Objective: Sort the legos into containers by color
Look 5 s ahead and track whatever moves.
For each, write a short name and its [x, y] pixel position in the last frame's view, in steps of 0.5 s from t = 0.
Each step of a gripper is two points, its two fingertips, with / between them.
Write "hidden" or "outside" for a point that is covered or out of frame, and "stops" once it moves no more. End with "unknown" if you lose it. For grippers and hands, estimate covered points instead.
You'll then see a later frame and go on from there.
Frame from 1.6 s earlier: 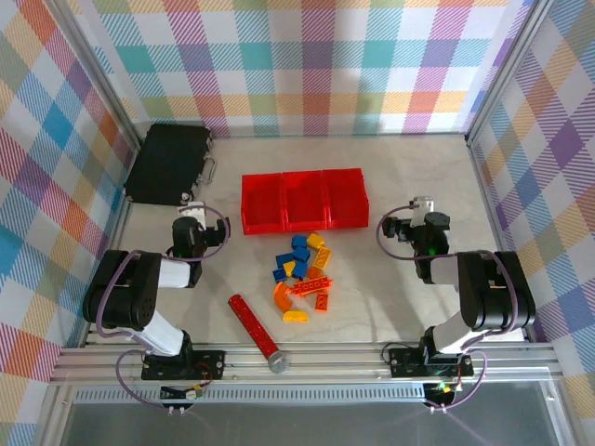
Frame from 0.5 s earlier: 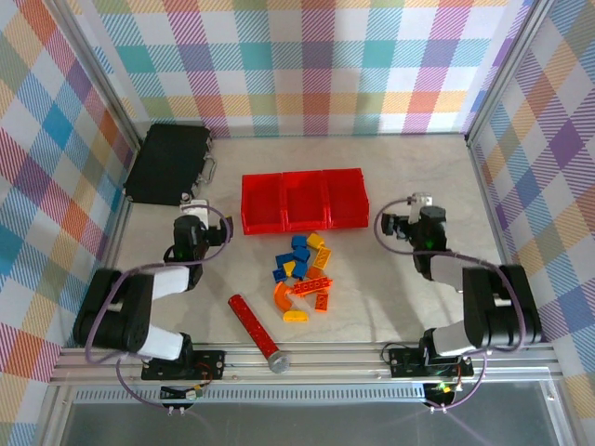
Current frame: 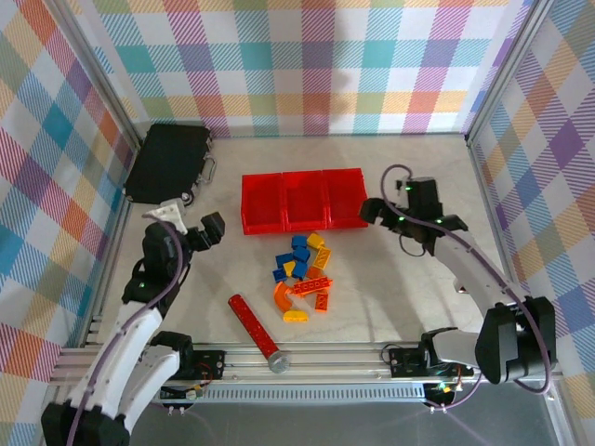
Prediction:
yellow rectangular brick: [322, 257] [322, 257] [322, 257] [322, 257] [322, 257] [322, 258] [328, 254] hidden [345, 190] [343, 200] [340, 202]
robot's left gripper: [184, 222]/[215, 214] [185, 252]/[213, 240] [188, 251]/[216, 239] [192, 252]/[219, 241] [193, 253]/[220, 242] [194, 252]/[221, 242] [195, 252]/[221, 242] [195, 253]/[221, 242] [193, 257]/[220, 246] [191, 259]/[217, 247] [189, 261]/[216, 248]
robot's right gripper: [364, 211]/[392, 220] [330, 264]/[357, 269] [322, 257]/[348, 264] [316, 253]/[339, 259] [315, 254]/[335, 260] [320, 256]/[335, 259] [328, 255]/[338, 256] [334, 206]/[346, 206] [338, 191]/[348, 190] [335, 199]/[346, 199] [333, 196]/[346, 196]

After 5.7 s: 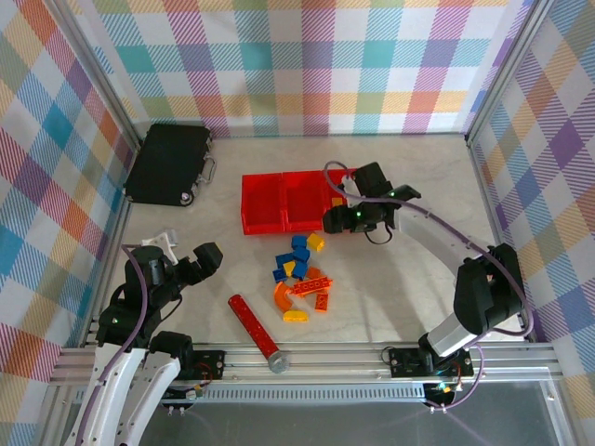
yellow square brick: [315, 242] [315, 242] [315, 242] [317, 244] [317, 244] [318, 244] [319, 244] hidden hidden hidden [323, 228]
robot's right gripper: [327, 226]/[347, 224] [318, 247]/[338, 238] [311, 245]/[329, 231] [306, 244]/[323, 231] [308, 244]/[322, 233] [308, 244]/[322, 234] [310, 244]/[324, 234] [315, 250]/[330, 241] [316, 250]/[326, 243] [319, 249]/[327, 244] [323, 237]/[331, 232]

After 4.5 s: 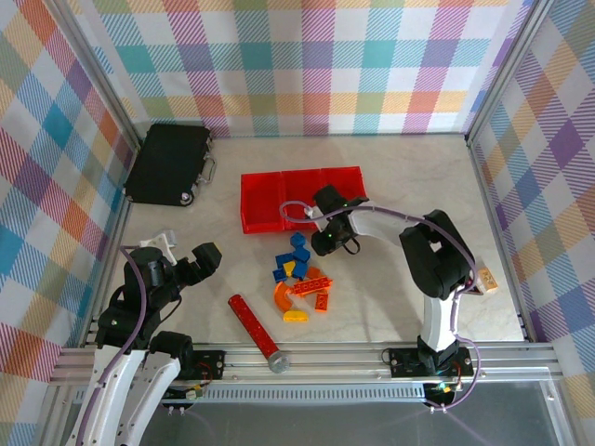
yellow square brick: hidden [323, 228] [338, 207] [346, 196] [347, 203] [350, 209] hidden hidden hidden hidden hidden
robot's right gripper: [319, 249]/[327, 244] [323, 236]/[331, 231] [337, 195]/[347, 192] [345, 200]/[355, 197] [343, 201]/[358, 197] [331, 212]/[354, 210] [298, 243]/[322, 238] [290, 244]/[313, 235] [288, 244]/[308, 233] [287, 245]/[304, 233] [292, 246]/[303, 237]

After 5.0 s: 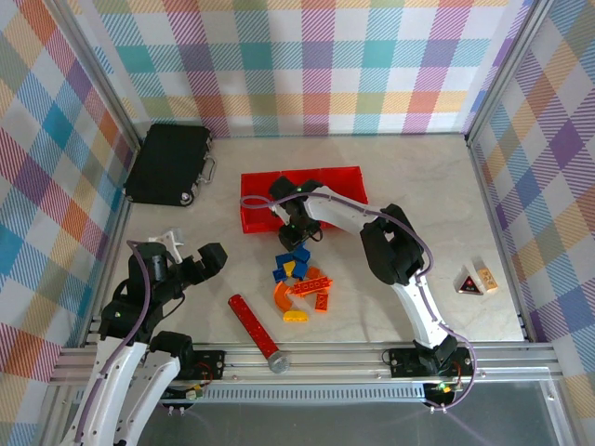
blue square brick: [297, 240] [297, 237] hidden hidden [303, 202] hidden hidden hidden hidden [307, 203] hidden
robot's right gripper: [291, 246]/[303, 237] [293, 243]/[300, 237] [291, 214]/[300, 209] [298, 199]/[306, 195] [298, 204]/[308, 200] [297, 206]/[313, 200] [303, 227]/[321, 222] [299, 254]/[318, 244] [295, 259]/[312, 246] [301, 258]/[313, 249] [306, 249]/[314, 243]

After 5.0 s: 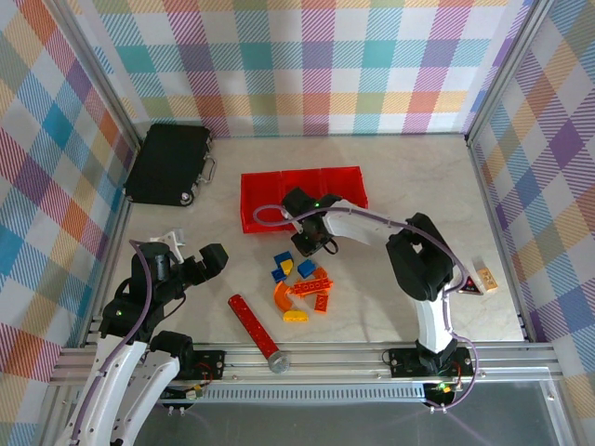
robot's left gripper: [196, 263]/[223, 250] [196, 263]/[223, 250] [197, 263]/[223, 251] [197, 263]/[224, 251] [198, 263]/[224, 251] [200, 264]/[226, 252] [205, 264]/[231, 252] stops
robot's right gripper: [306, 249]/[314, 243] [297, 201]/[306, 197] [295, 197]/[304, 194] [293, 205]/[302, 202] [290, 205]/[305, 201] [314, 217]/[336, 216] [324, 278]/[350, 284] [313, 306]/[339, 313] [314, 302]/[336, 307] [314, 303]/[334, 307] [314, 305]/[327, 306]

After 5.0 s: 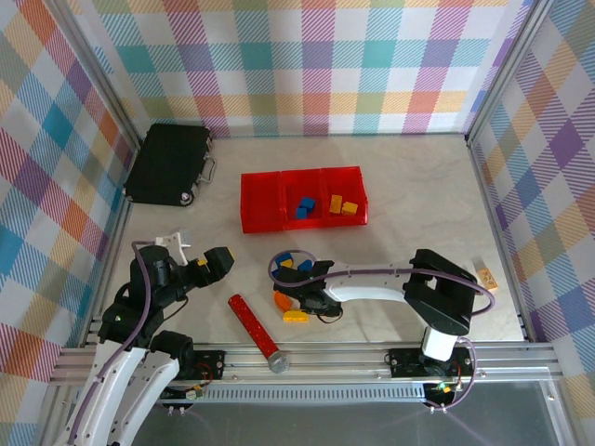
robot's left gripper: [206, 261]/[231, 252] [201, 261]/[226, 251] [192, 265]/[219, 254] stops
robot's right gripper: [314, 305]/[327, 306] [314, 300]/[323, 300] [282, 248]/[292, 246] [264, 211]/[272, 209] [254, 211]/[262, 209] [253, 211]/[265, 209] [252, 207]/[266, 204] [281, 212]/[304, 213] [313, 248]/[337, 261] [319, 265]/[339, 285] [307, 269]/[326, 291]

